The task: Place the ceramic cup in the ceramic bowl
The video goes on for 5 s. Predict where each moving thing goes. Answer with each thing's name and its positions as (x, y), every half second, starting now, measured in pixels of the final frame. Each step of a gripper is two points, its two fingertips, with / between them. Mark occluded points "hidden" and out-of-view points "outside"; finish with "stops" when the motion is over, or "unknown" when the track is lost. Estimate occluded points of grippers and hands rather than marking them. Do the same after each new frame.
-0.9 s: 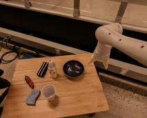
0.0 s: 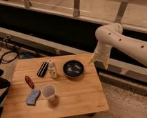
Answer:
robot's right gripper: (89, 64)/(105, 68) (89, 64)/(105, 68) (88, 64)/(105, 68) (80, 63)/(103, 67) (79, 63)/(101, 66) (77, 63)/(100, 66) (73, 63)/(96, 65) (69, 65)/(92, 66) (67, 68)/(91, 68) (68, 69)/(91, 69) (72, 62)/(93, 64)

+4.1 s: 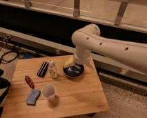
robot's right gripper: (67, 69)/(91, 69) (68, 68)/(91, 68) (72, 62)/(93, 63) (69, 65)/(91, 67) (68, 64)/(89, 70) (63, 68)/(85, 74) (57, 74)/(80, 78) (53, 74)/(77, 79) (51, 75)/(75, 78) (51, 75)/(75, 78) (49, 76)/(73, 79)

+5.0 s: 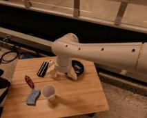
robot's right gripper: (49, 76)/(73, 79) (48, 77)/(72, 79) (47, 78)/(71, 81) (46, 80)/(70, 82) (46, 81)/(70, 84) (45, 83)/(69, 85) (44, 84)/(68, 86) (43, 85)/(67, 87) (43, 86)/(67, 87) (42, 87)/(66, 89) (42, 89)/(66, 90)

